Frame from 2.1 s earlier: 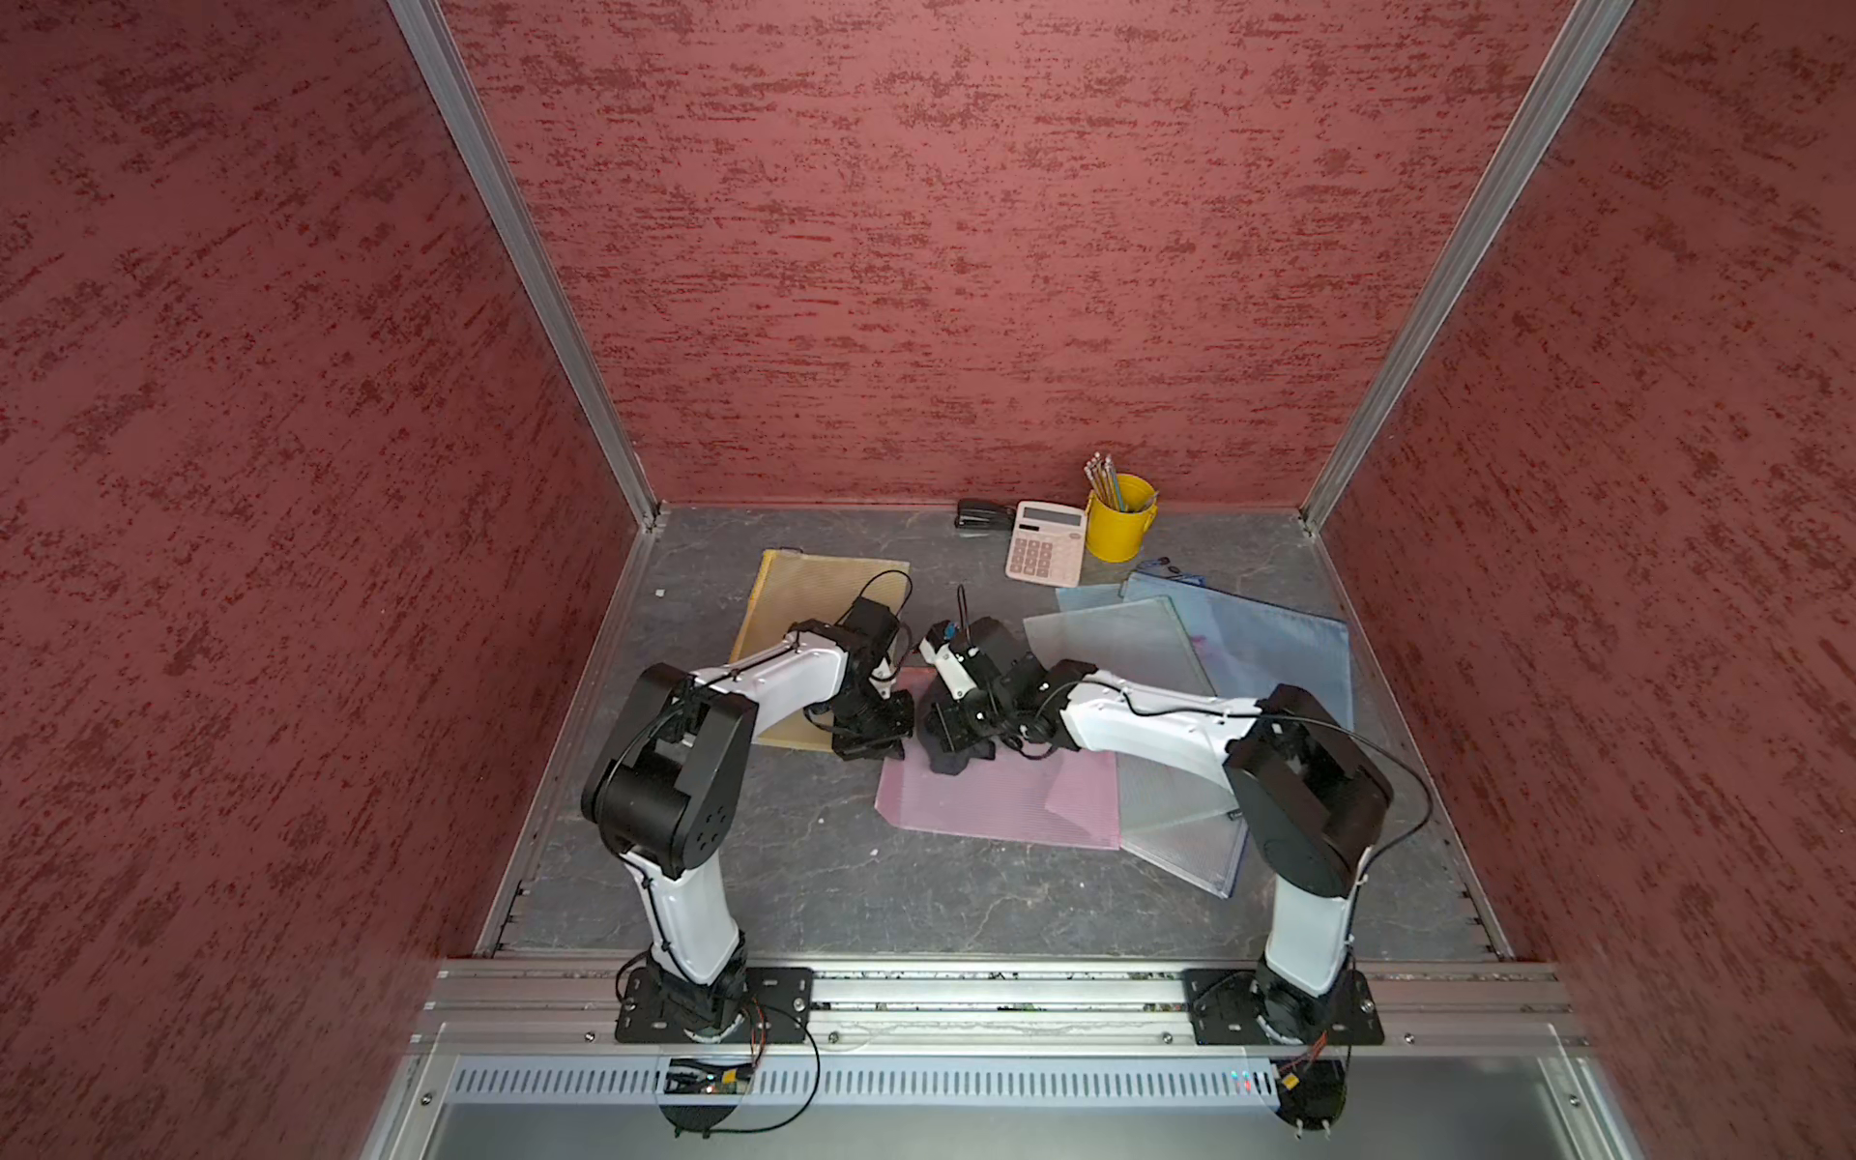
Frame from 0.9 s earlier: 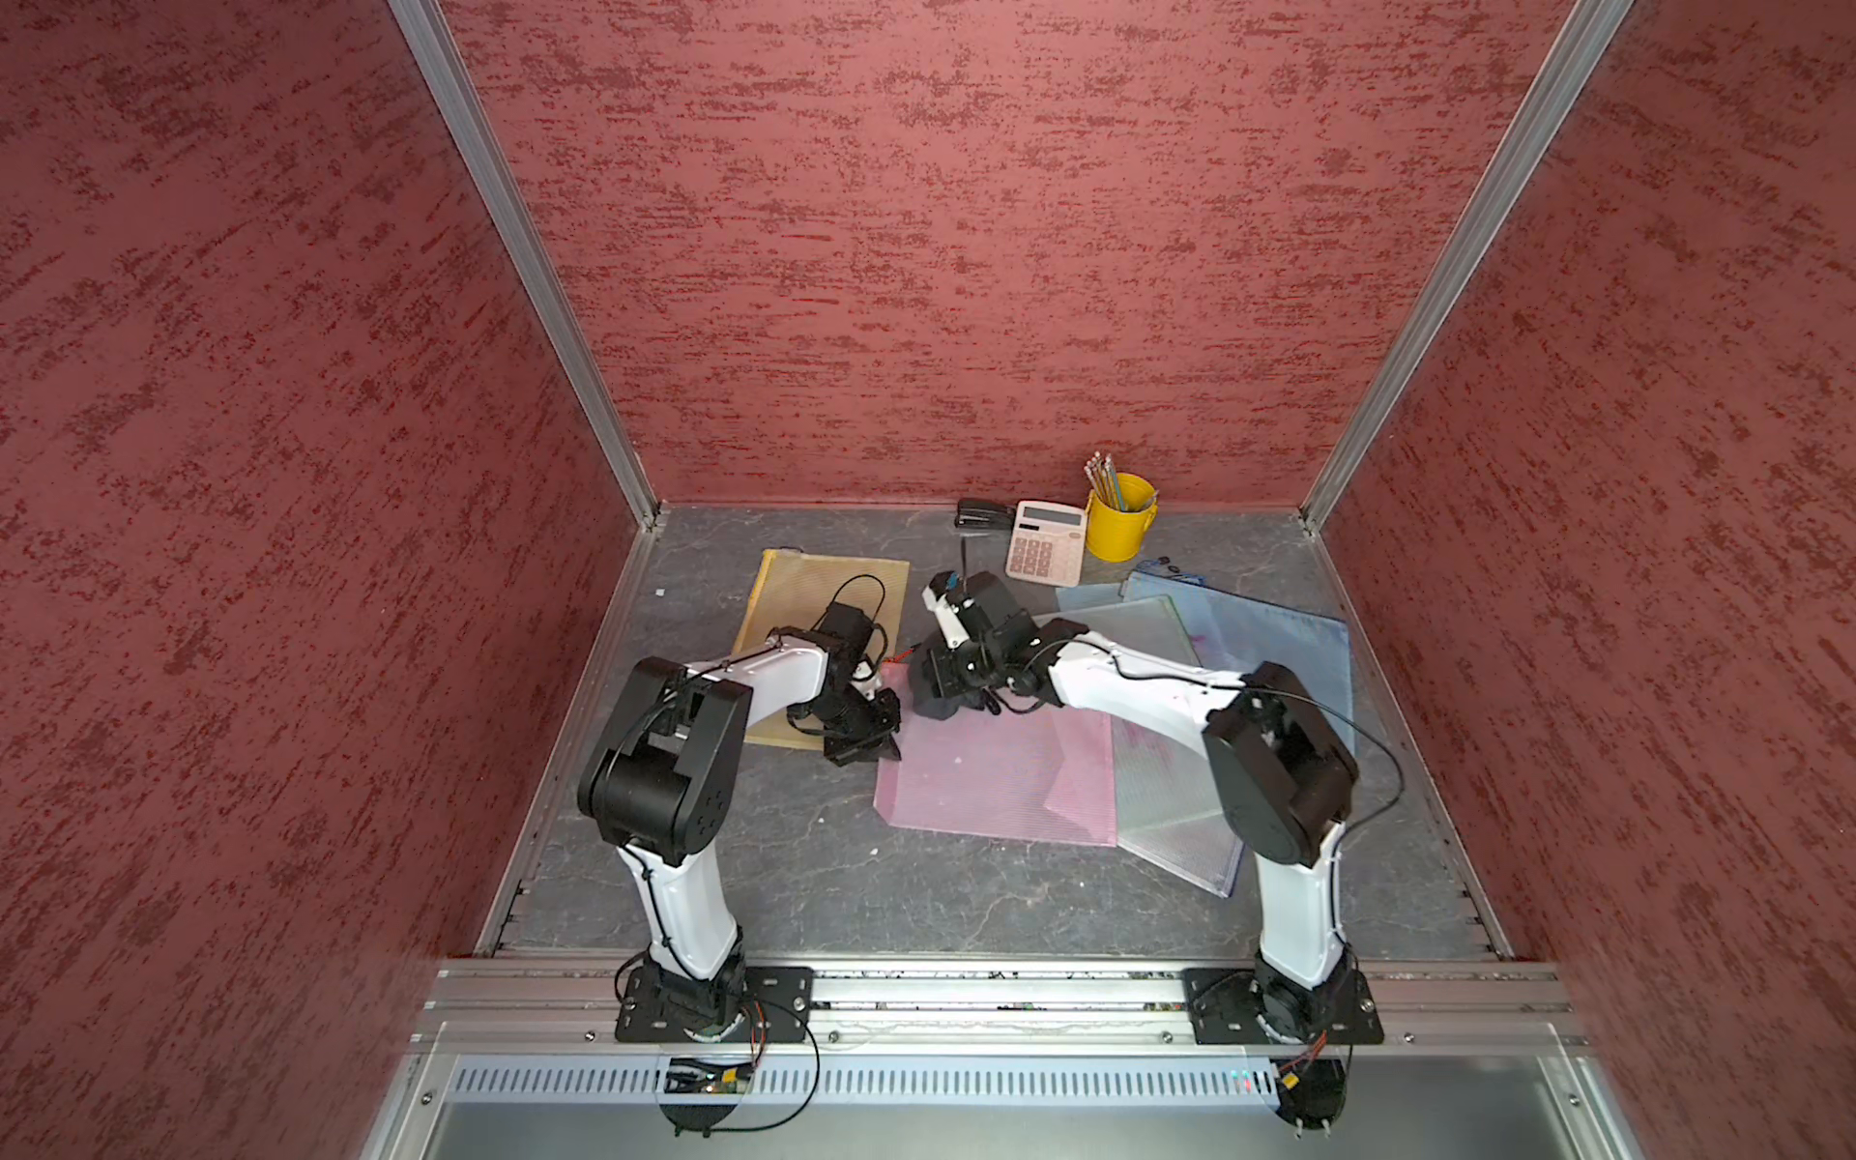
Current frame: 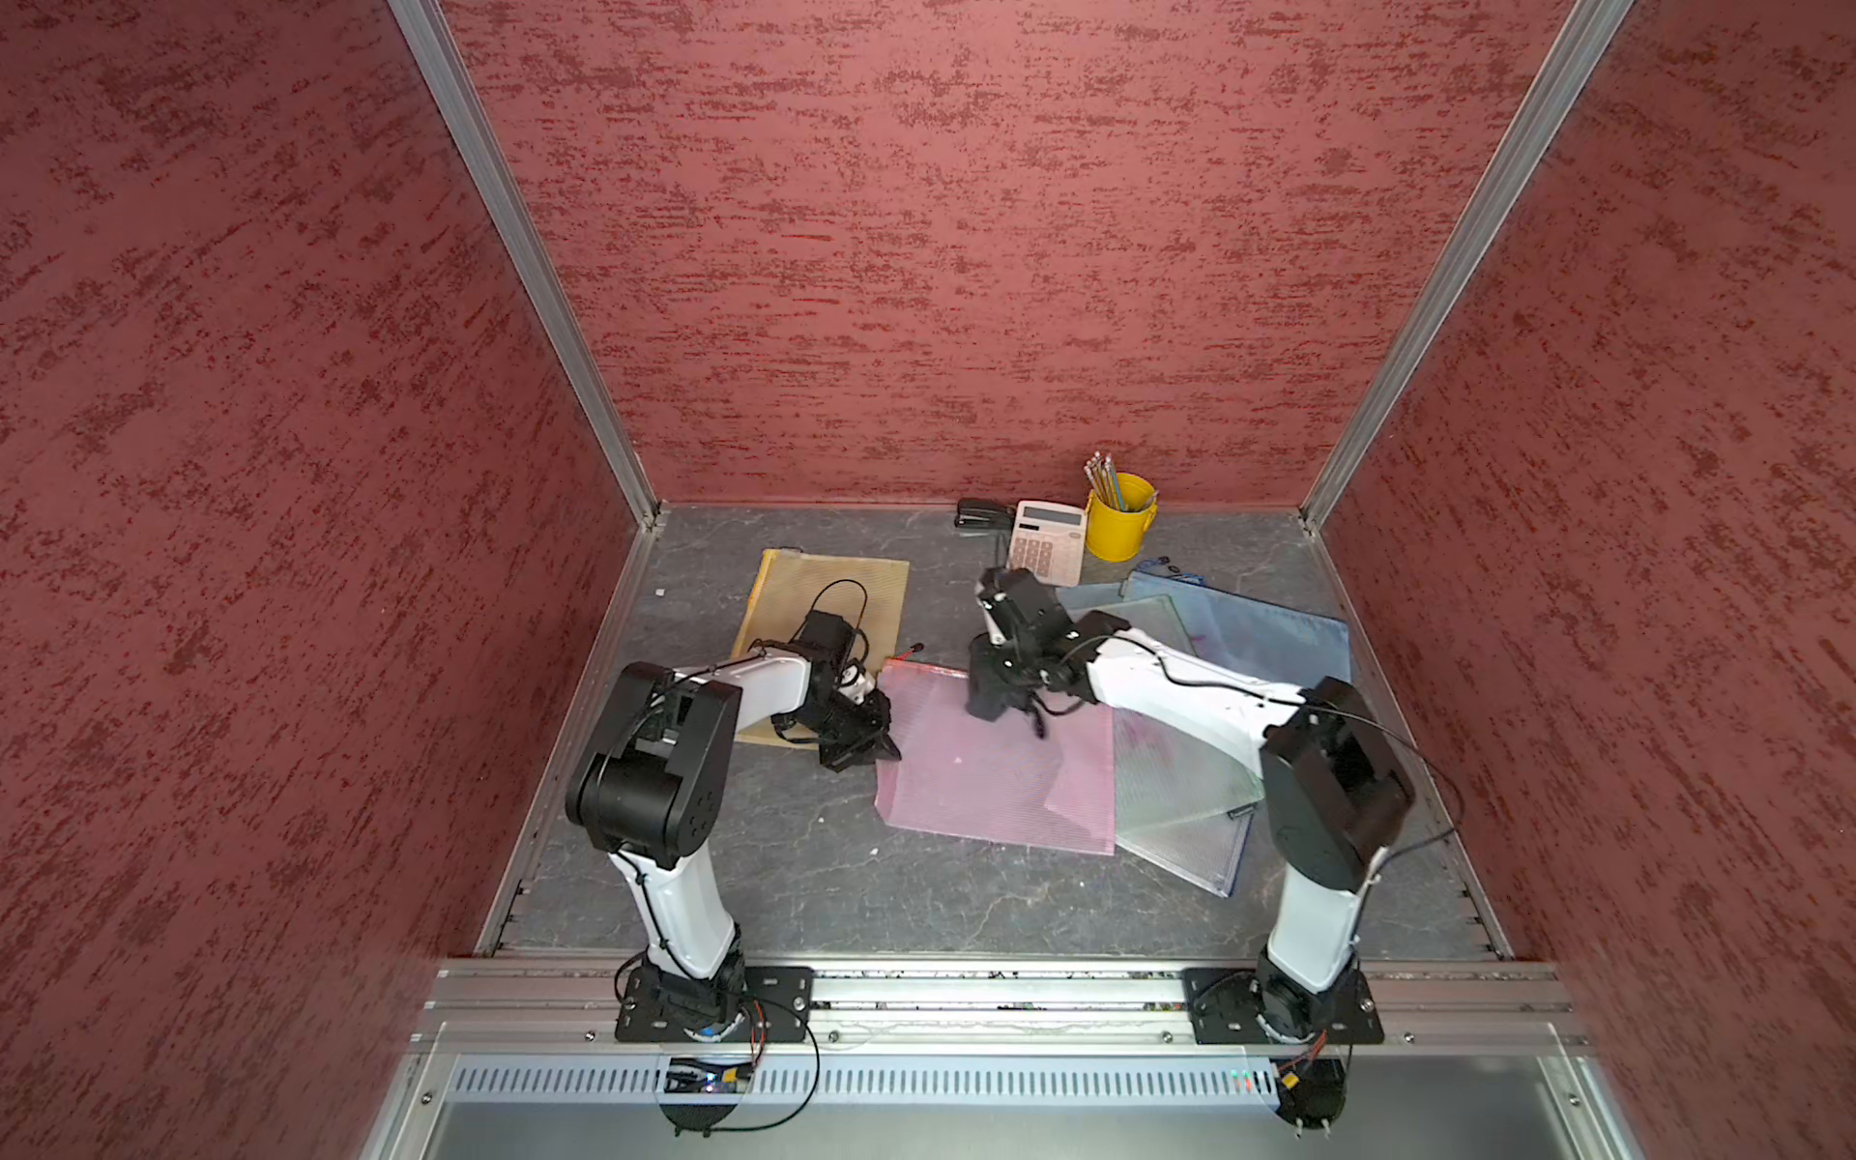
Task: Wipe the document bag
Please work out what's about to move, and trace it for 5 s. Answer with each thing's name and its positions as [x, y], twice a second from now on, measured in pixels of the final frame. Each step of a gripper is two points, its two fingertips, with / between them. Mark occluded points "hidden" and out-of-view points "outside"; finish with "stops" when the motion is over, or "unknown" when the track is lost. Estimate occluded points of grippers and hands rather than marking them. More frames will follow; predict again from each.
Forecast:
dark grey cloth: [995, 681] [951, 716] [1027, 687] [1027, 677] [1027, 667] [904, 760] [977, 760] [988, 768] [1006, 766] [1085, 734] [1131, 705]
robot's right gripper: [985, 666]/[986, 666] [969, 727]/[969, 726] [1063, 697]/[1063, 697] [885, 690]/[886, 690] [1073, 688]/[1074, 688] [883, 752]/[883, 752] [1036, 794]/[1037, 794] [921, 781]/[921, 781] [1059, 802]/[1060, 802] [980, 702]/[980, 702] [1119, 691]/[1119, 691]

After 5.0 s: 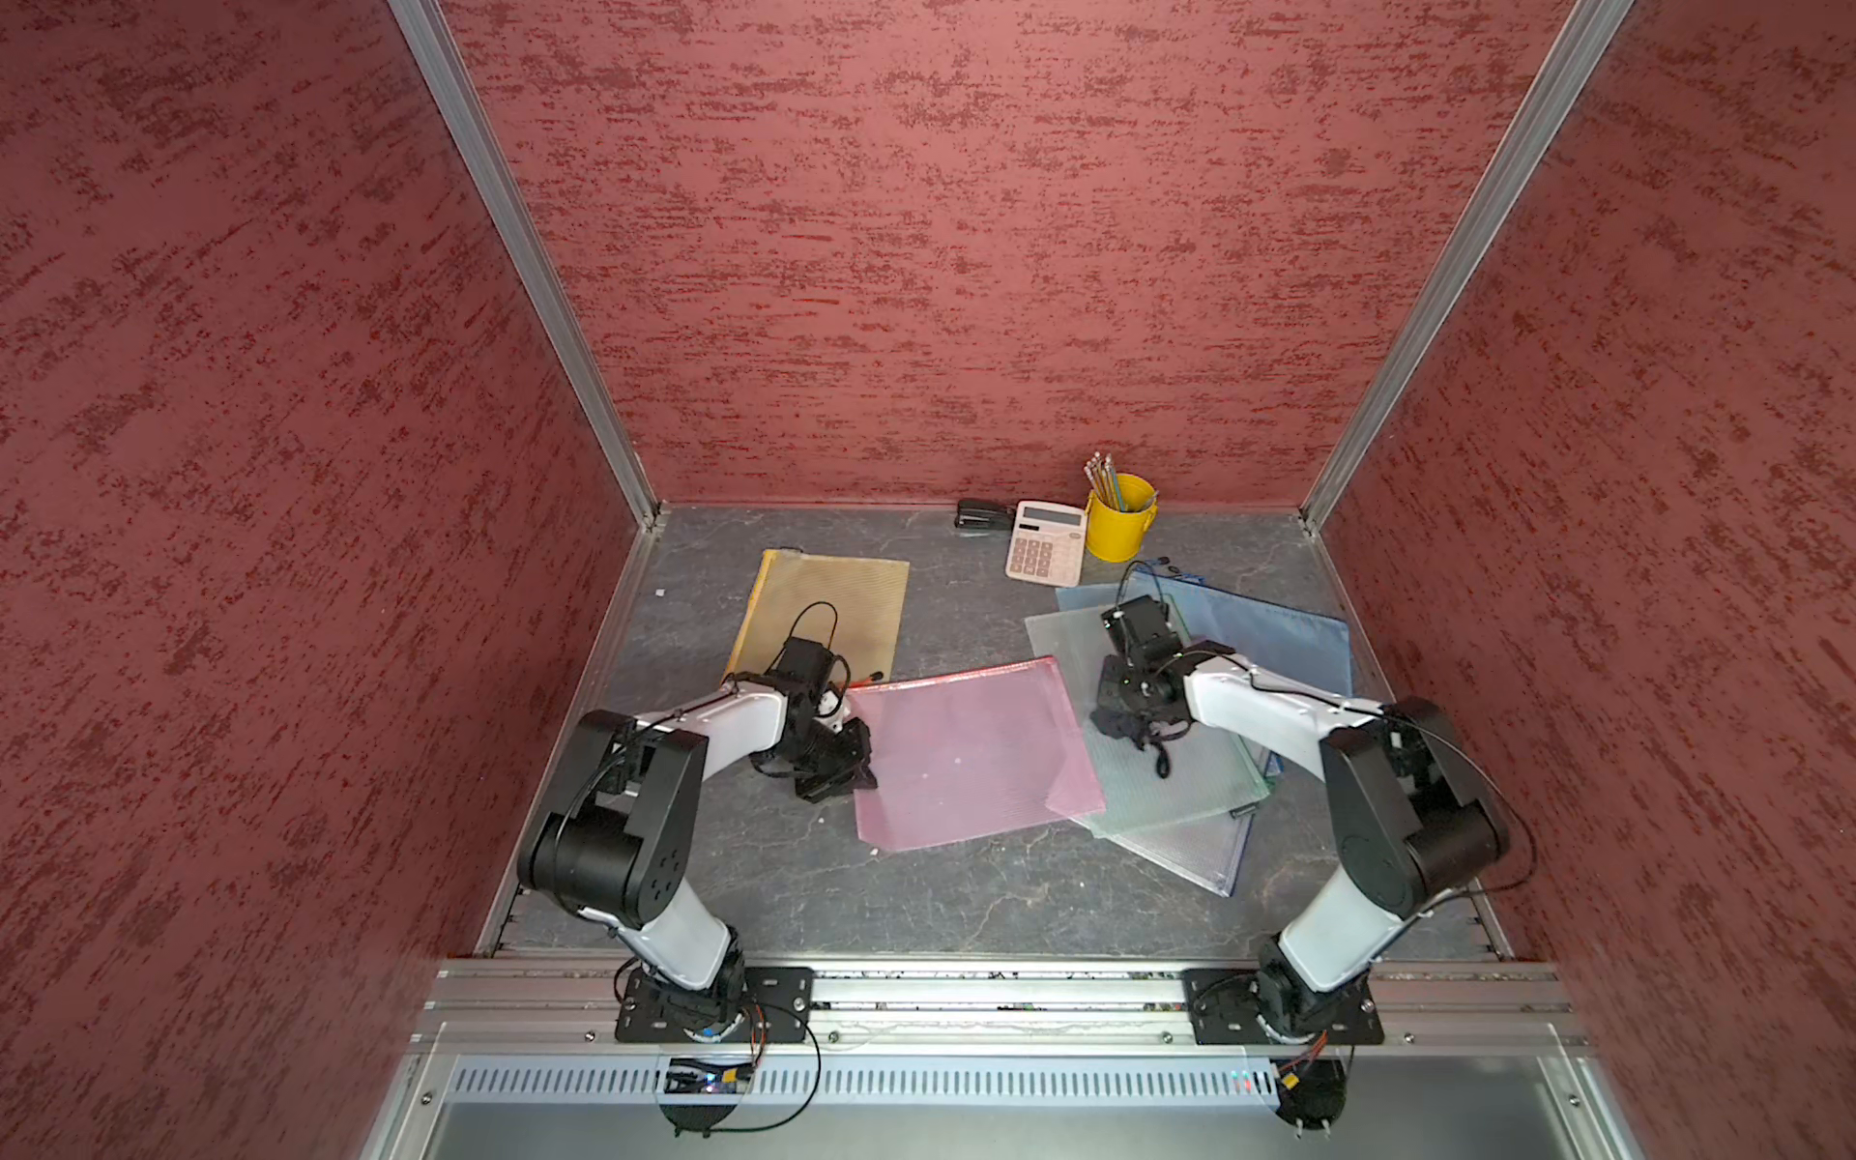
pink document bag: [974, 754] [806, 589] [806, 693] [914, 748] [928, 771] [923, 770] [919, 768] [916, 781] [913, 816] [919, 855] [922, 856]
dark grey cloth: [1131, 705] [1114, 667] [1117, 670] [1140, 664] [1140, 658] [1140, 664] [1139, 664] [1137, 658] [1136, 660] stops
robot's left gripper: [874, 787]/[875, 786] [766, 617]/[767, 617] [883, 687]/[884, 687] [973, 766]/[975, 767] [960, 700]/[1018, 712] [907, 653]/[956, 676] [909, 650]/[949, 685] [915, 680]/[947, 706] [924, 737]/[925, 737] [926, 731]/[953, 758] [940, 742]/[964, 773]
robot's right gripper: [1119, 691]/[1119, 691] [1111, 651]/[1112, 651] [1113, 659]/[1113, 659] [1156, 654]/[1157, 654] [1161, 649]/[1162, 649] [1149, 654]/[1150, 654] [1149, 649]/[1149, 649] [1147, 646]/[1147, 646] [1146, 644]/[1146, 644] [1138, 652]/[1139, 652] [1122, 650]/[1125, 650]

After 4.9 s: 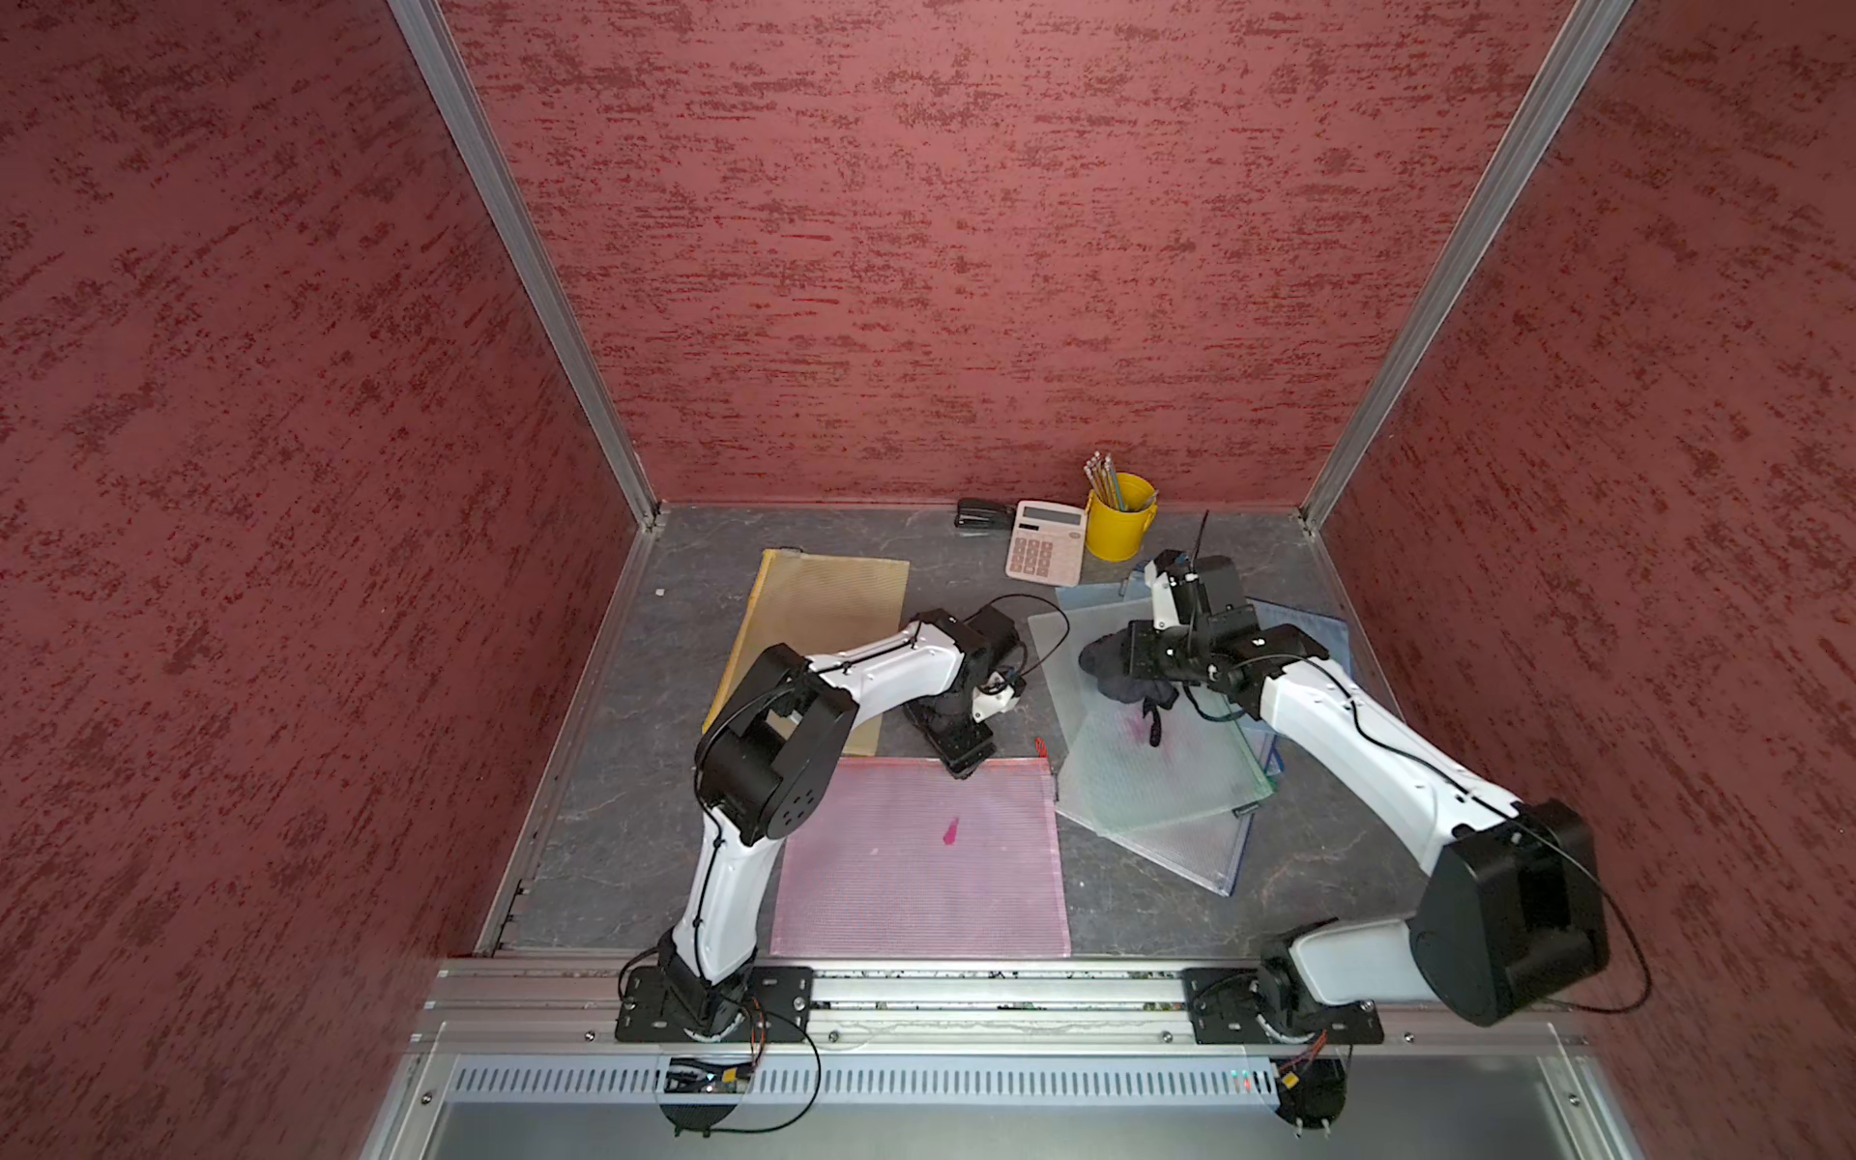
pink document bag: [919, 855] [931, 858] [928, 824] [996, 809] [1021, 803] [1015, 803] [1015, 802] [1011, 804] [996, 819] [1003, 812] [1015, 783]
dark grey cloth: [1125, 667] [1122, 679] [1114, 664] [1012, 720] [969, 713] [966, 664] [980, 675] [989, 684] [973, 685] [948, 705] [1038, 739]
robot's left gripper: [936, 739]/[965, 777] [963, 777]/[964, 778] [927, 734]/[928, 734] [945, 743]/[946, 742] [940, 751]/[941, 751] stops
robot's right gripper: [1126, 646]/[1129, 646] [1129, 658]/[1132, 659] [1095, 642]/[1097, 642] [951, 717]/[952, 716] [1010, 754]/[1011, 754] [971, 652]/[972, 651] [1013, 767]/[1014, 766] [939, 645]/[940, 645] [1049, 666]/[1050, 666] [942, 693]/[943, 692] [1071, 761]/[1072, 761]

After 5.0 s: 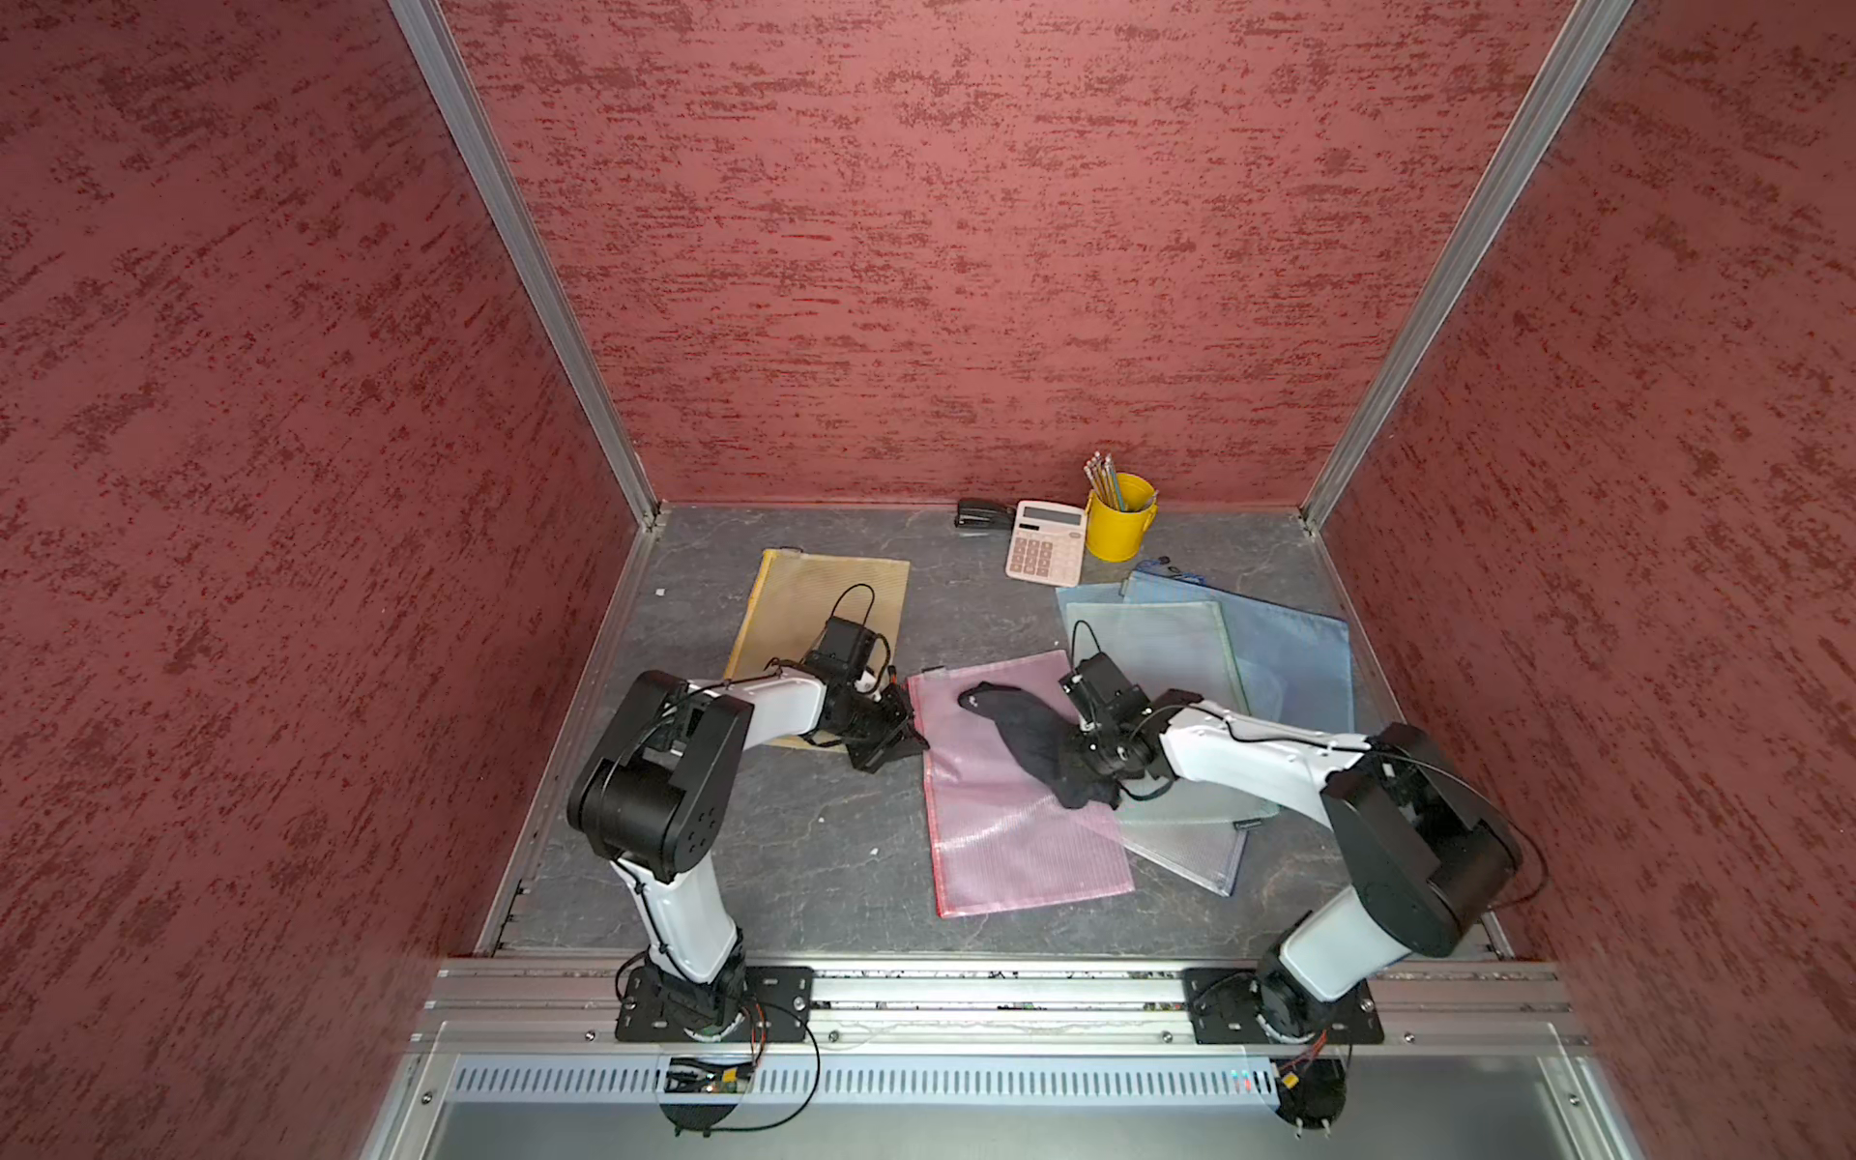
pink document bag: [1015, 783] [1018, 789] [998, 786] [1000, 788] [1003, 786] [994, 762] [937, 715] [859, 685] [841, 670] stops
dark grey cloth: [1038, 739] [954, 702] [1093, 702] [975, 794] [1000, 857] [1011, 797] [1045, 775] [1032, 741] [1035, 734] [1099, 635] [1238, 647]
robot's left gripper: [926, 749]/[927, 748] [925, 756]/[926, 755] [913, 743]/[913, 742] [909, 757]/[909, 756] [913, 749]/[914, 749] [917, 748]/[918, 747] [852, 631]/[854, 631] [795, 628]/[796, 628] [775, 610]/[785, 612] [794, 553]/[832, 546] [1043, 670]/[1081, 660]
robot's right gripper: [1071, 761]/[1072, 761] [955, 695]/[956, 695] [1088, 702]/[1089, 702] [949, 830]/[950, 830] [1054, 838]/[1055, 838] [1070, 839]/[1070, 839] [1074, 730]/[1074, 730] [1036, 704]/[1037, 704] [1050, 702]/[1051, 702] [1137, 615]/[1138, 615] [1245, 633]/[1246, 633]

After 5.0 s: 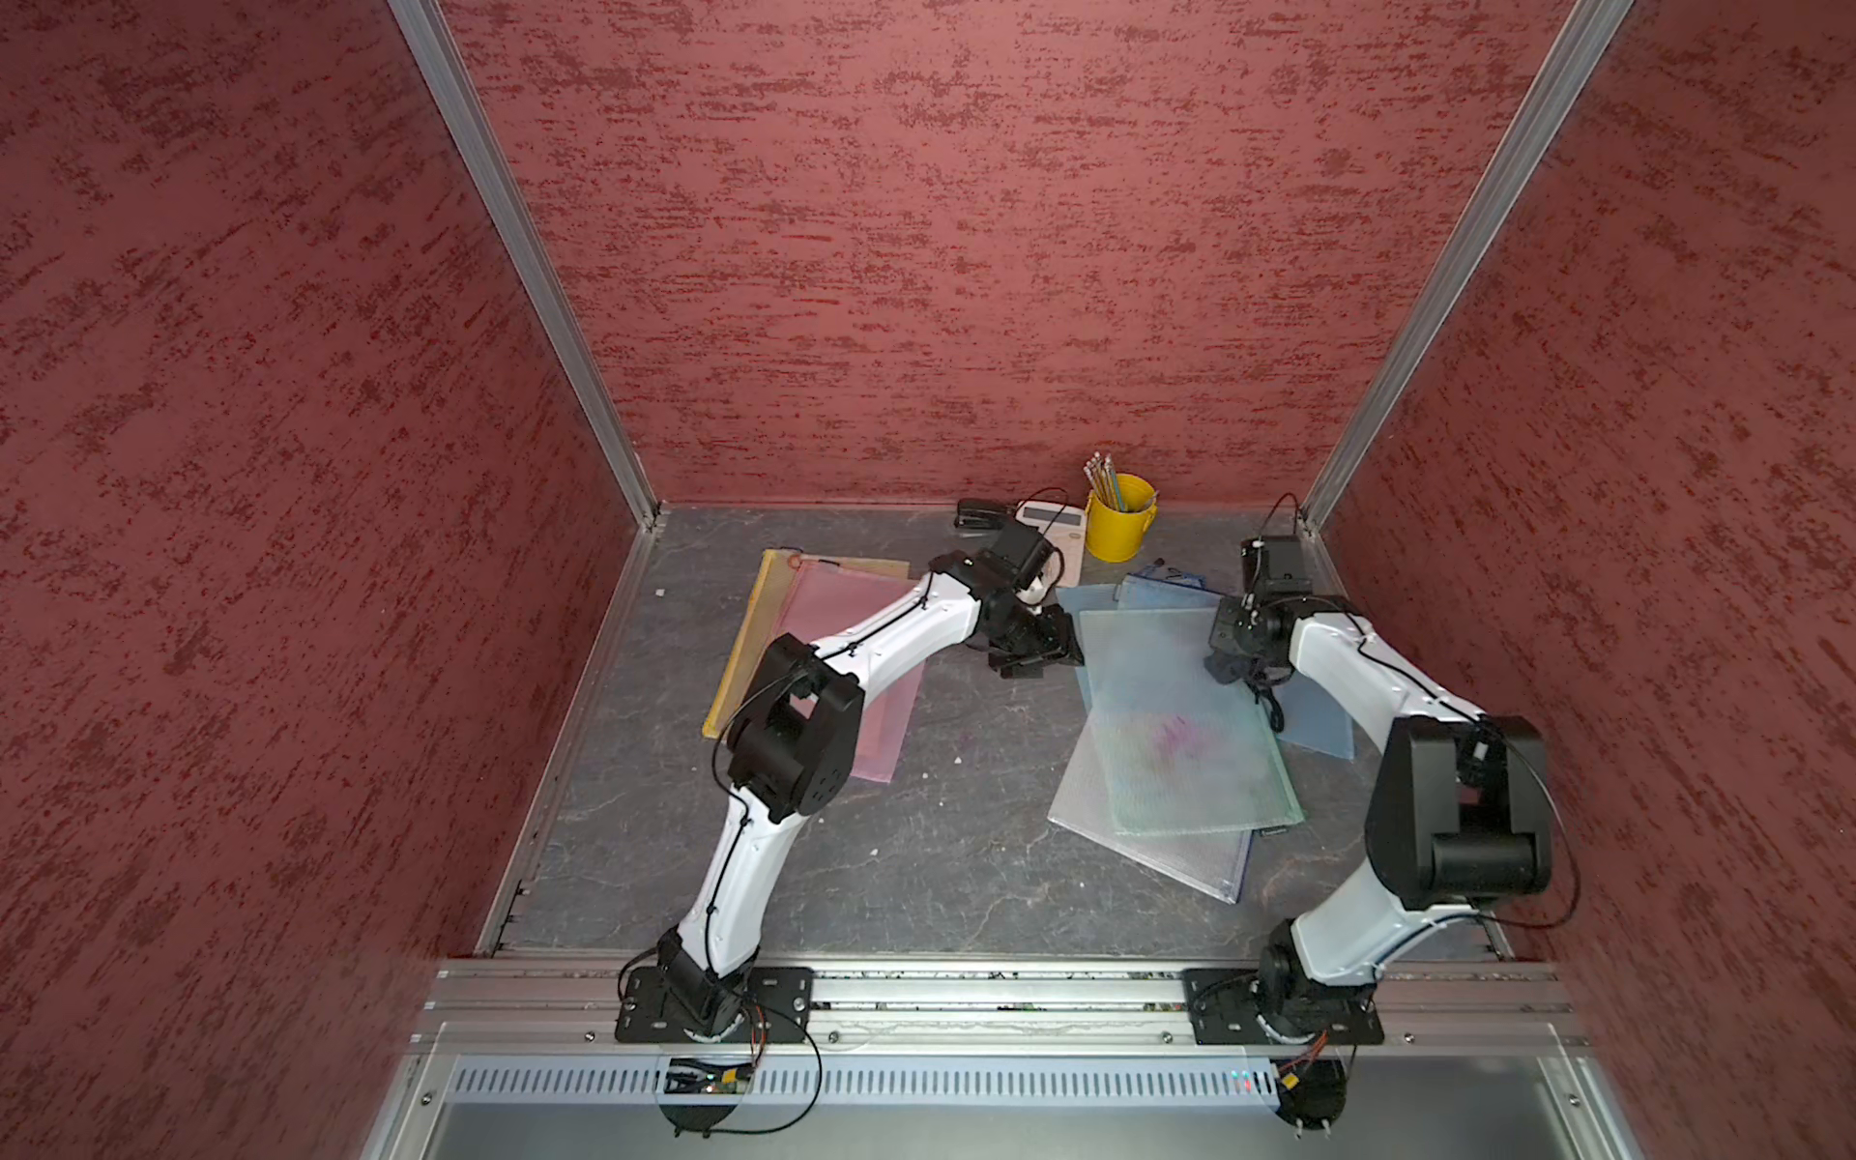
dark grey cloth: [1238, 647] [1212, 702] [1191, 705] [1176, 702] [1143, 701] [1106, 705] [1132, 707] [1116, 697] [1063, 728] [1063, 754] [1061, 739]
translucent green document bag: [1183, 719] [1180, 725] [1166, 726] [1155, 728] [1125, 739] [1095, 756] [1121, 755] [1110, 757] [1086, 763] stops
translucent white document bag: [1163, 783] [1163, 783] [1154, 783] [1143, 783] [1114, 797] [1089, 816] [1121, 811] [1137, 809] stops
blue document bag: [1235, 667] [1233, 667] [1228, 668] [1220, 670] [1185, 676] [1150, 684] [1182, 682] [1195, 681] stops
robot's left gripper: [1043, 670]/[1081, 660] [1078, 692]/[1115, 678] [1068, 701]/[1105, 689] [1078, 699]/[1085, 696] [1054, 687]/[1055, 686] [1013, 738]/[1014, 738] [1064, 709]/[1072, 705] [1049, 714]/[1050, 713] [1010, 726]/[1011, 725] [1002, 729]/[1003, 728] [1025, 727]/[1025, 726]
robot's right gripper: [1245, 633]/[1246, 633] [1209, 701]/[1210, 701] [1180, 702]/[1181, 703] [1173, 702]/[1174, 703] [1166, 652]/[1166, 652] [1097, 728]/[1098, 728] [1142, 670]/[1143, 670] [1133, 693]/[1134, 693] [1027, 753]/[1028, 753] [1094, 833]/[1094, 833] [1044, 717]/[1045, 717]

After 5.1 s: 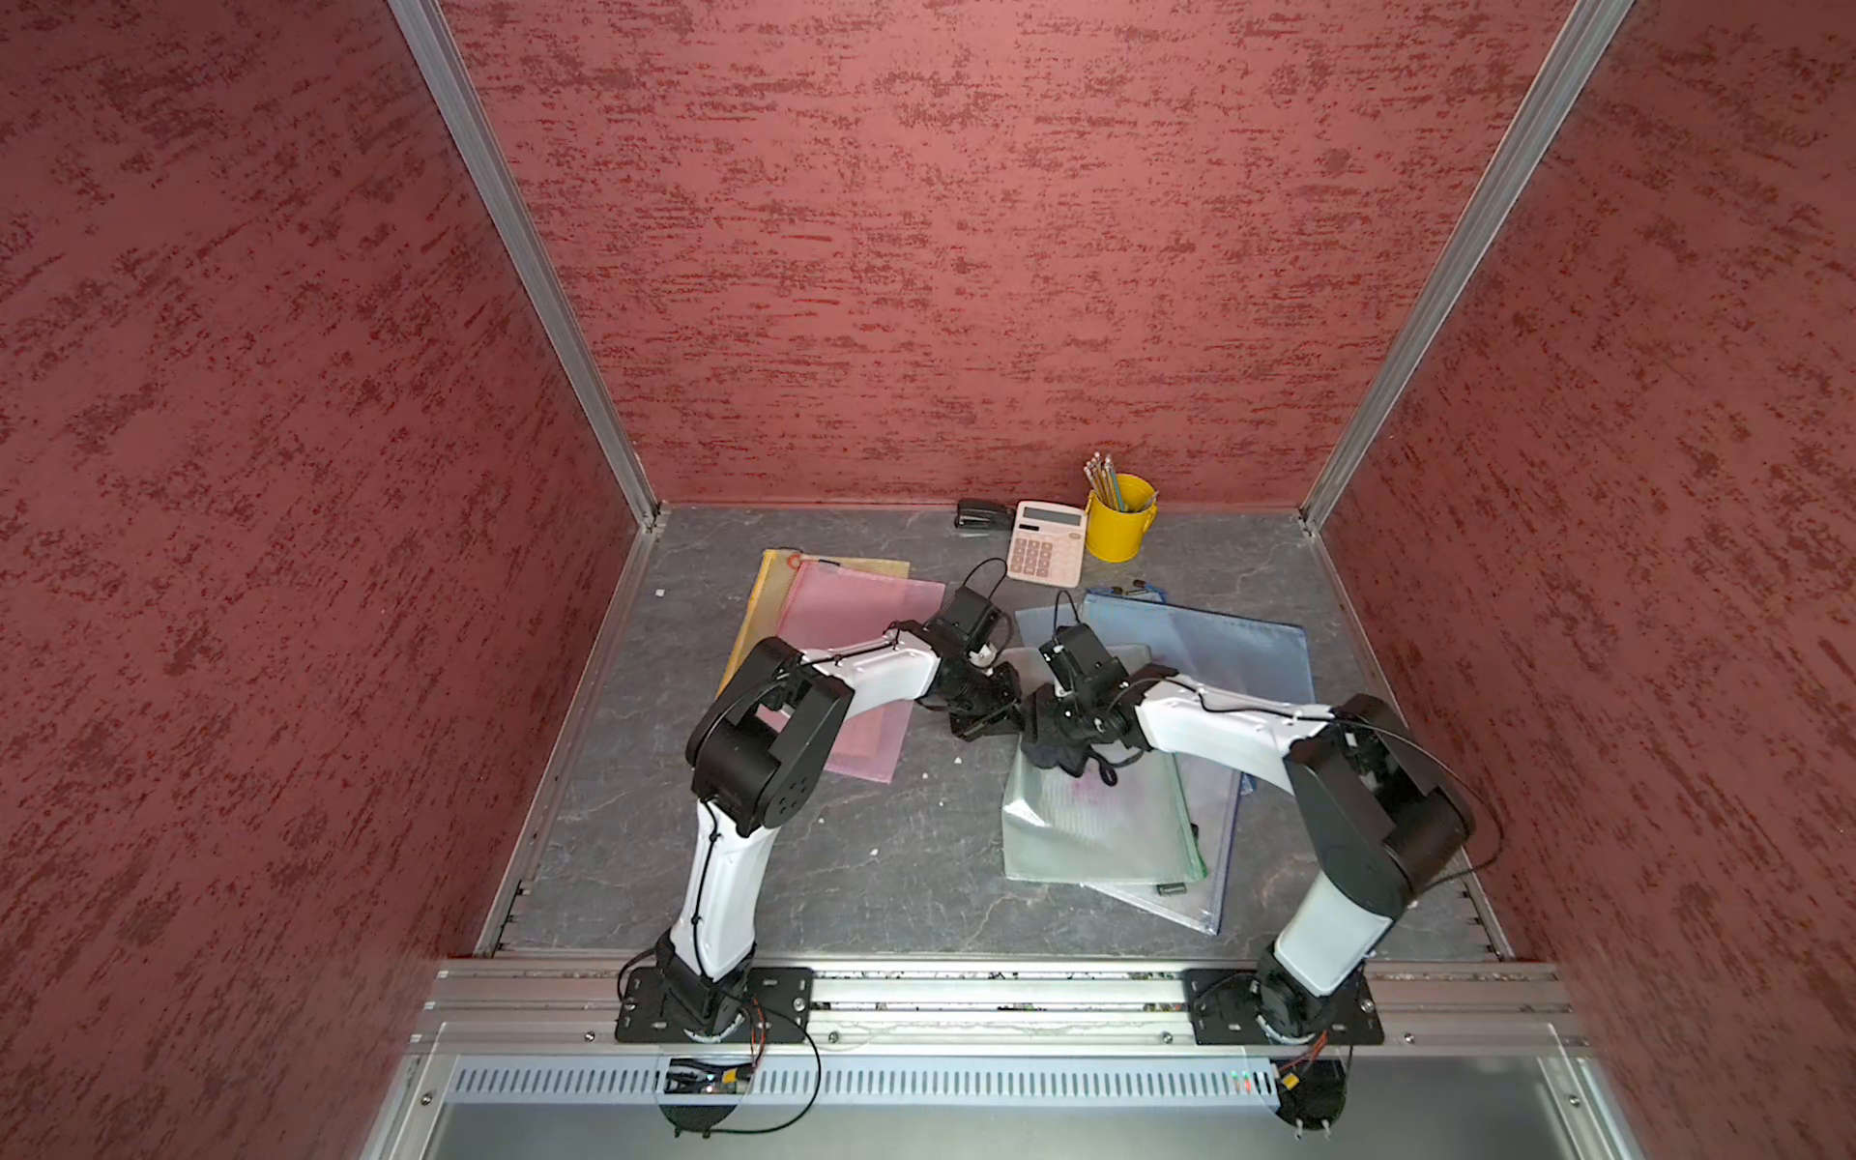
dark grey cloth: [1056, 734] [1117, 832] [1052, 764] [1078, 780] [1056, 753] [1079, 832] [1031, 738] [1065, 780] [1001, 708] [1037, 782] [986, 757]
translucent green document bag: [1096, 763] [1093, 768] [1093, 759] [1092, 756] [1095, 755] [1091, 757] [1097, 755] [1073, 770] [1005, 821] [967, 850] [986, 826]
robot's left gripper: [1024, 728]/[1024, 727] [1031, 726]/[1032, 726] [1022, 724]/[1023, 723] [1006, 731]/[1007, 731] [1006, 728]/[1006, 728] [1006, 729]/[1007, 728] [1005, 731]/[1006, 730] [1008, 709]/[1009, 709] [931, 776]/[931, 776] [927, 784]/[928, 784] [929, 769]/[930, 768]
robot's right gripper: [1048, 724]/[1049, 724] [1110, 826]/[1111, 826] [1038, 761]/[1039, 761] [1089, 827]/[1090, 827] [1043, 711]/[1044, 711] [1092, 834]/[1093, 834] [1020, 717]/[1021, 717] [1112, 804]/[1113, 804] [975, 685]/[976, 685] [1079, 798]/[1080, 798] [961, 795]/[962, 795]

